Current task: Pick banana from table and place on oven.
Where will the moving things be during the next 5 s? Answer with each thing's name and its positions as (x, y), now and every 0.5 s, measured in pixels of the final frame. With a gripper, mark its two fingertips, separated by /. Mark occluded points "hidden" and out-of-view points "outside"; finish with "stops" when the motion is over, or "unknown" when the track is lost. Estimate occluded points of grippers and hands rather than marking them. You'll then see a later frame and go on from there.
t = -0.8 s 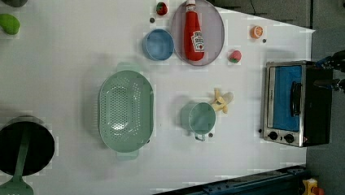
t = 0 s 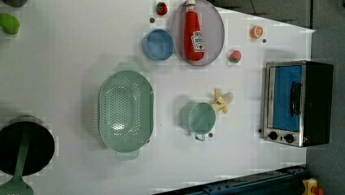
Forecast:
peeled toy banana: (222, 101) (222, 101) (222, 101) (221, 103) (221, 105) (225, 101) (229, 95) (281, 87) (322, 82) (341, 84) (333, 98)
black robot gripper: outside outside (236, 87)/(248, 106) (227, 93)/(240, 110) (214, 102)/(226, 117) (215, 104)/(225, 115) (220, 104)/(226, 110) (270, 99)/(276, 108) outside outside outside

